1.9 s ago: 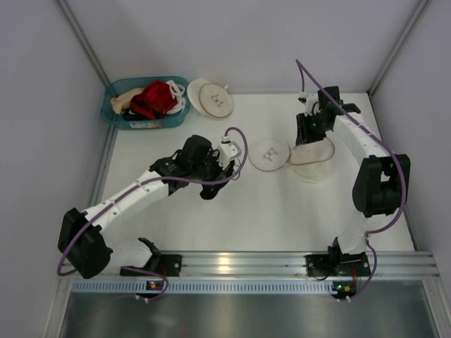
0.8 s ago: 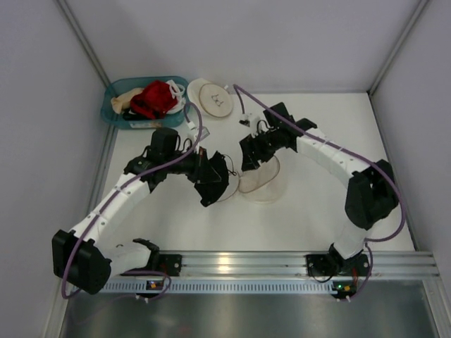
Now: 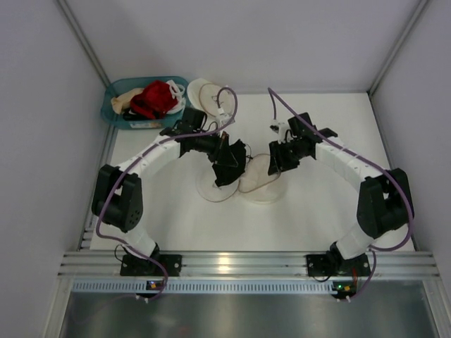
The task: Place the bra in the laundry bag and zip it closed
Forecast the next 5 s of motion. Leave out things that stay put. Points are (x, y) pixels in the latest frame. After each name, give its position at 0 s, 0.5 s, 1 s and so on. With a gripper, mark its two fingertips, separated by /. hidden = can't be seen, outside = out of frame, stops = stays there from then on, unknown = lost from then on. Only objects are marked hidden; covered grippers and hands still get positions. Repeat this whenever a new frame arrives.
black bra: (230, 163) (232, 167) (230, 169) (243, 172) (246, 174) (230, 168) (234, 178) (235, 177) (239, 181) stops
round white mesh laundry bag: (245, 180) (245, 180) (245, 180) (244, 180) (239, 182) (230, 166) (225, 173) (225, 174) (223, 177) (223, 181) (222, 181)
robot's left gripper: (237, 164)/(238, 164) (238, 168)/(239, 168) (237, 170)/(237, 170) (250, 175)/(250, 175) (256, 177)/(257, 177) (226, 159)/(227, 159) (237, 169)/(239, 169) (232, 172)/(239, 172) (235, 177)/(250, 176) (236, 182)/(247, 180) (235, 176)/(235, 176)
robot's right gripper: (270, 173)/(275, 172) (273, 163)/(285, 161) (278, 174)/(282, 174) (273, 171)/(273, 171) (268, 173)/(268, 173) (252, 182)/(252, 182) (245, 188)/(245, 188) (252, 184)/(252, 184) (253, 187)/(253, 187) stops

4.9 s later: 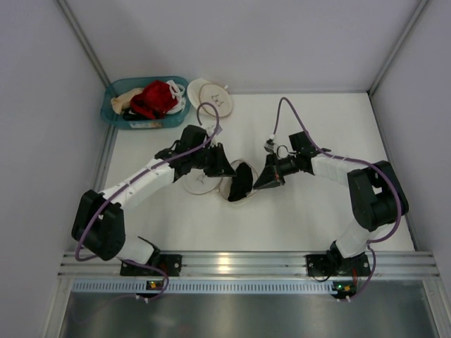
black bra: (241, 182) (240, 182) (237, 173) (239, 179) (239, 180) (238, 181) (243, 183) (260, 202) (262, 206) (265, 204) (274, 178)
round white mesh laundry bag: (222, 181) (223, 181) (223, 175) (223, 181) (221, 183) (221, 184) (229, 173) (253, 185) (257, 189) (262, 188) (275, 164)
robot's left gripper: (235, 174)/(236, 174) (251, 188)/(251, 188) (245, 183)/(246, 183) (219, 159)/(233, 160) (172, 175)/(183, 174) (177, 184)/(180, 184) (188, 154)/(188, 154) (227, 153)/(227, 153) (232, 150)/(232, 150) (238, 150)/(239, 151) (197, 118)/(213, 124)
robot's right gripper: (253, 188)/(253, 188) (253, 186)/(253, 186) (253, 181)/(253, 181) (255, 180)/(255, 180) (260, 183)/(260, 183) (259, 188)/(260, 188) (254, 181)/(265, 184) (276, 157)/(286, 162) (273, 150)/(278, 143) (261, 157)/(261, 157) (284, 132)/(284, 132)

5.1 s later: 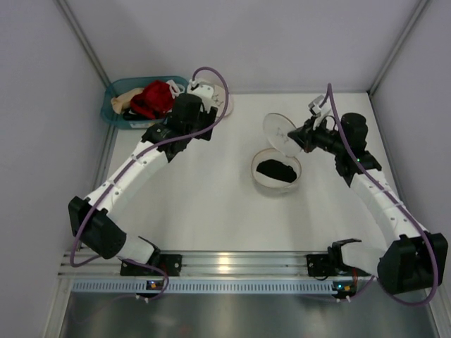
round white mesh laundry bag: (278, 158) (280, 169) (280, 174) (281, 175) (280, 175) (278, 177) (276, 180) (272, 177) (258, 168) stops
robot's left gripper: (194, 122)/(210, 127) (202, 137)/(216, 141) (215, 160)/(229, 165) (230, 181)/(243, 182) (239, 187)/(252, 184) (233, 172)/(245, 166) (226, 167)/(237, 161) (213, 167)/(224, 160) (207, 164)/(218, 158) (204, 143)/(215, 145) (218, 150)/(226, 163)
robot's right gripper: (289, 133)/(289, 133) (285, 173)/(289, 165) (288, 158)/(298, 142) (302, 148)/(313, 152) (294, 166)/(302, 174) (285, 192)/(293, 191) (302, 170)/(314, 173) (282, 185)/(291, 198) (254, 176)/(262, 187) (263, 183)/(275, 187) (266, 177)/(278, 183)

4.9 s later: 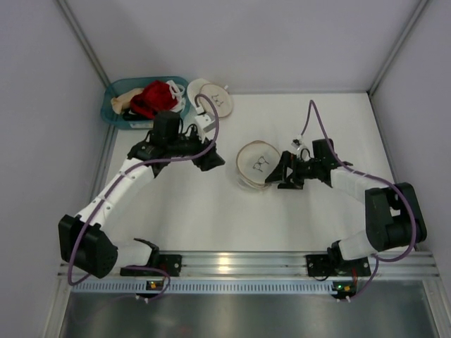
round white mesh laundry bag: (258, 166) (256, 165) (254, 165) (253, 165) (252, 166) (250, 167) (249, 169) (248, 170) (247, 172) (246, 174) (246, 177)
robot's left gripper: (216, 149)/(224, 161) (241, 163)/(242, 179) (261, 188)/(254, 207) (266, 180)/(261, 199) (260, 188)/(257, 199) (255, 190)/(251, 203) (260, 187)/(254, 200) (262, 187)/(256, 198) (260, 193)/(253, 203) (263, 196)/(258, 202) (261, 200)/(261, 200)
robot's right gripper: (266, 180)/(278, 186) (272, 170)/(273, 170) (267, 169)/(267, 169) (266, 169)/(266, 169) (265, 170)/(265, 170) (264, 168)/(264, 168) (263, 173)/(263, 173) (262, 173)/(262, 173) (262, 175)/(262, 175) stops

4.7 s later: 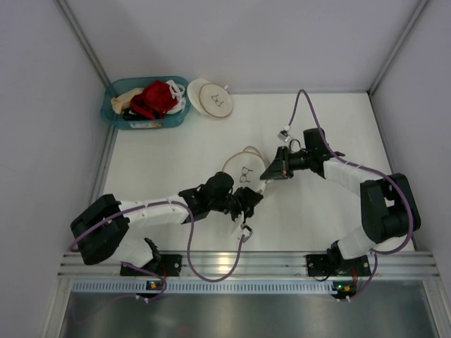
round white mesh laundry bag: (245, 175) (246, 178) (248, 181) (247, 183) (245, 184) (243, 184) (245, 185) (246, 190) (248, 189) (245, 186) (242, 189)
robot's left gripper: (263, 198)/(260, 201) (260, 200)/(260, 200) (253, 210)/(253, 210) (260, 201)/(260, 201) (263, 198)/(263, 198) (261, 192)/(261, 192) (259, 210)/(259, 210) (257, 213)/(257, 213) (263, 204)/(263, 204) (268, 200)/(268, 200) (258, 216)/(258, 216)
robot's right gripper: (260, 178)/(260, 178) (259, 171)/(259, 171) (255, 164)/(259, 166) (263, 175)/(270, 176) (249, 183)/(252, 181) (249, 177)/(249, 177) (256, 159)/(256, 159) (260, 163)/(266, 162) (267, 178)/(274, 177) (263, 176)/(263, 176) (257, 166)/(258, 166)

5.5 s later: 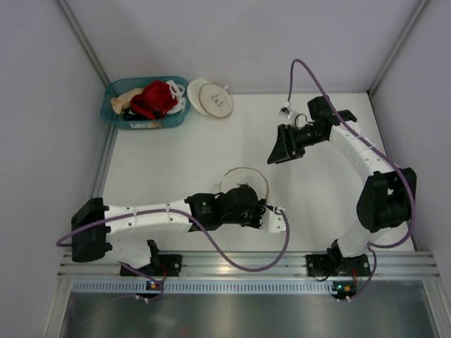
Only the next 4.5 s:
robot's left gripper: (267, 212)/(267, 212) (273, 197)/(273, 197) (273, 197)/(273, 197) (263, 210)/(263, 210) (259, 215)/(259, 215) (266, 196)/(266, 196) (268, 192)/(268, 192) (262, 206)/(262, 206) (263, 205)/(263, 205) (267, 199)/(267, 199)
robot's right gripper: (267, 162)/(275, 162) (265, 180)/(270, 180) (262, 186)/(262, 186) (257, 170)/(257, 170) (248, 152)/(255, 152) (261, 171)/(269, 171) (259, 182)/(259, 182) (257, 166)/(258, 166) (267, 163)/(273, 164) (261, 183)/(266, 184)

